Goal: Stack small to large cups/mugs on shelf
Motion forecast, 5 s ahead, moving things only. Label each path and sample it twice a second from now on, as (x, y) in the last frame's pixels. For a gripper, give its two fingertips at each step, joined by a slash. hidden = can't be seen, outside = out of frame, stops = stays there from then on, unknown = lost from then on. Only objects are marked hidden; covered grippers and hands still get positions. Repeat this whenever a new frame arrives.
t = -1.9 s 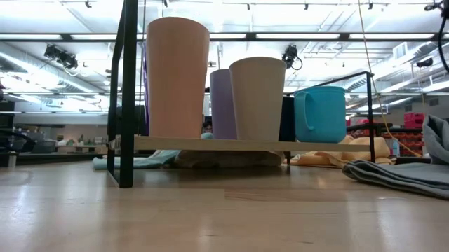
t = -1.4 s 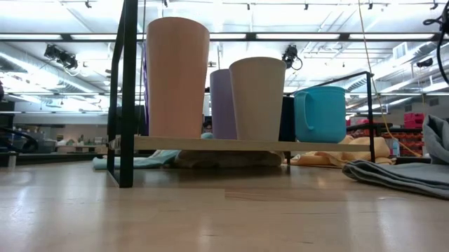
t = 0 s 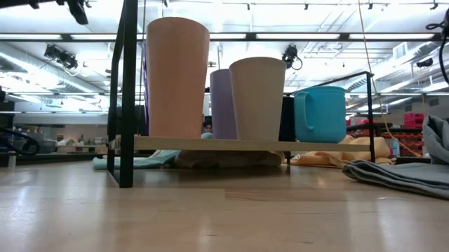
robot's left gripper: outside outside (106, 5)/(105, 4) (108, 38)/(106, 36) (111, 47)/(111, 46) (112, 48)/(110, 46) (116, 51)/(115, 49) (120, 56)/(119, 55) stops
robot's right gripper: outside outside outside outside outside outside (371, 16)/(371, 16) outside (372, 22)/(372, 22) (387, 42)/(387, 41) (376, 29)/(376, 29)

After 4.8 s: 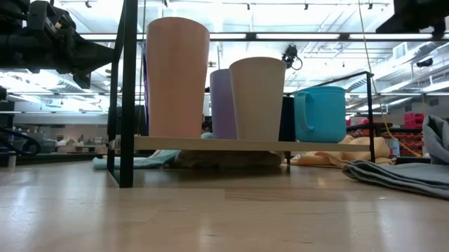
robot's right gripper: (377, 32)/(378, 32) (381, 32)/(381, 32) (377, 43)/(377, 43) (363, 29)/(363, 29) outside outside outside outside outside outside (356, 9)/(355, 9)

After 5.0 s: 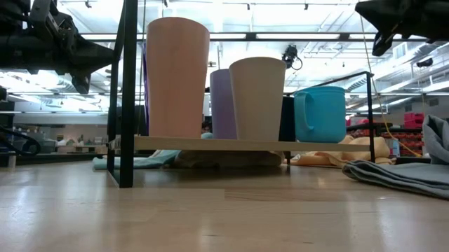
robot's left gripper: (120, 58)/(119, 56) (120, 59)/(119, 56) (120, 59)/(119, 56) (120, 59)/(119, 56) (114, 41)/(114, 41) (114, 53)/(114, 52) stops
robot's right gripper: (356, 9)/(355, 9) (352, 23)/(352, 23) (354, 46)/(354, 46) (356, 47)/(356, 47) (354, 48)/(354, 49) stops

